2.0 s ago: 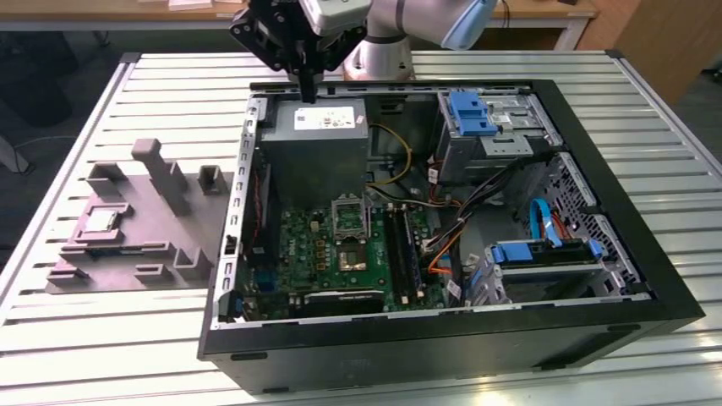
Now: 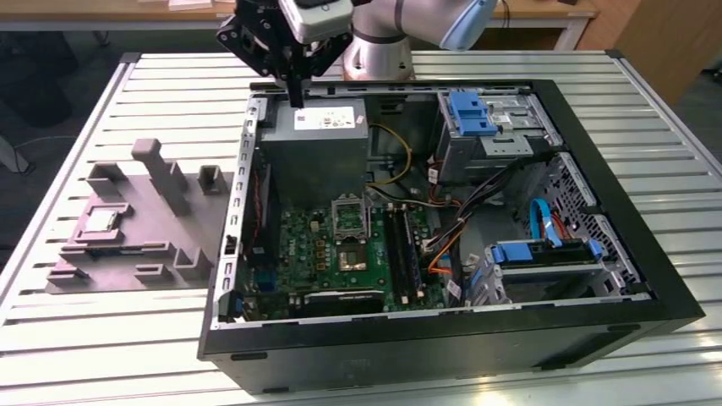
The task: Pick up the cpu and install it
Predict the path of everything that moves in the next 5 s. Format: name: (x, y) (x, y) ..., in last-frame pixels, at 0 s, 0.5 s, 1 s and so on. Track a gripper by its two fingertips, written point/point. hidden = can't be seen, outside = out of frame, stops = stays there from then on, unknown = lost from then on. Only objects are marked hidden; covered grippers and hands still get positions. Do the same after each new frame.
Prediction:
gripper: (303, 107)/(302, 107) (300, 108)/(300, 108) (299, 109)/(298, 109) (298, 109)/(298, 109) (297, 110)/(297, 110) (296, 110)/(295, 110) (294, 111)/(293, 111) (277, 119)/(276, 119) stops

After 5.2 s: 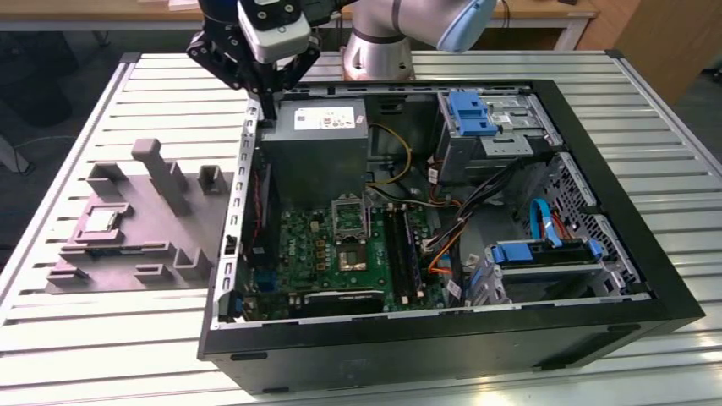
gripper: (275, 120)/(274, 120) (274, 121)/(274, 121) (273, 121)/(272, 121) (272, 121)/(271, 121) (270, 122)/(270, 122) (269, 122)/(268, 122) (267, 122)/(266, 122) (265, 123)/(265, 123) (262, 123)/(261, 123) stops

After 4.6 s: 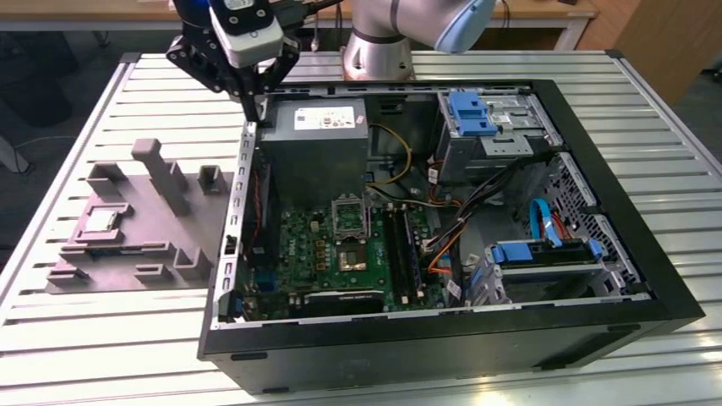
gripper: (258, 123)/(258, 123) (256, 124)/(256, 124) (255, 124)/(254, 124) (253, 125)/(253, 125) (252, 125)/(251, 125) (249, 126)/(249, 126) (247, 126)/(246, 126) (245, 127)/(244, 127) (242, 127)/(242, 127) stops

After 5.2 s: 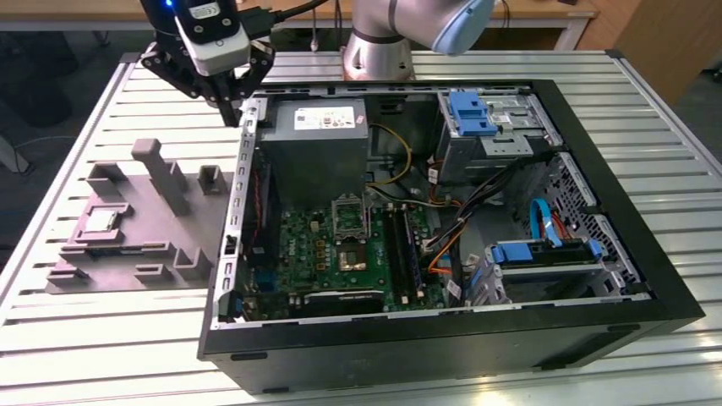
gripper: (237, 129)/(236, 129) (234, 130)/(234, 130) (232, 130)/(231, 130) (230, 131)/(229, 131) (228, 131)/(227, 131) (227, 131)/(226, 131) (225, 132)/(225, 132) (224, 132)/(223, 132) stops

